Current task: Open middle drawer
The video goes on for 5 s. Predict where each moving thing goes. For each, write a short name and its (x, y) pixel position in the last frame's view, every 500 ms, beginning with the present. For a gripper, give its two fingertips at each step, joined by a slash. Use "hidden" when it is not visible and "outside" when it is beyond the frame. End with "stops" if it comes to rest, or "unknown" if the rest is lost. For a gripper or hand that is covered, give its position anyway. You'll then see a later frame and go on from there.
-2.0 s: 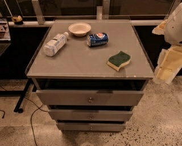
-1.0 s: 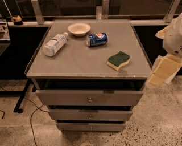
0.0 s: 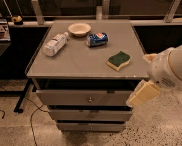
robot gripper: (143, 57)/(129, 104) (143, 65)/(131, 114) (142, 73)/(132, 123) (141, 81)/(133, 132) (139, 91)/(131, 140) (136, 99)/(130, 144) (134, 102)/(128, 139) (129, 112)/(128, 126) (127, 116)/(127, 121) (125, 118)/(125, 120) (123, 119)/(123, 122)

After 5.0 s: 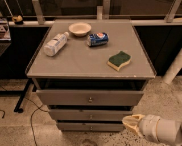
robot gripper: (123, 119)/(123, 122) (121, 121)/(121, 123) (120, 121)/(120, 123) (119, 119)/(119, 122) (117, 117)/(117, 119) (116, 115)/(116, 118) (116, 115)/(116, 117) (115, 112)/(115, 115) (113, 106)/(113, 108) (114, 106)/(113, 108) (116, 106)/(115, 108)

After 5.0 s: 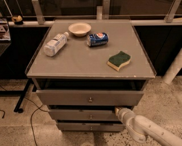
gray drawer with metal knob: (90, 113) (90, 113) (90, 114) (90, 114) (90, 116) (90, 117) (90, 117) (90, 119) (90, 122) stops
robot gripper: (116, 106)/(115, 108) (115, 107)/(115, 109) (115, 107)/(114, 109) (114, 107)/(114, 110) (116, 109)/(116, 112) (118, 111)/(118, 114) (117, 112)/(117, 114) (118, 115)/(118, 118) (122, 120)/(122, 122) (118, 118)/(118, 121) (114, 117)/(114, 119)

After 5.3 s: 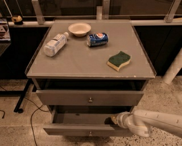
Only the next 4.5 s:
gray drawer with metal knob: (90, 122) (90, 123) (90, 124) (90, 125) (90, 126) (90, 128) stops
robot gripper: (111, 116)/(111, 119) (113, 120)/(113, 122) (115, 123)/(114, 125) (116, 125)/(116, 128) (118, 127)/(117, 129) (119, 129)/(119, 131) (119, 124)/(119, 126) (119, 118)/(118, 120) stops

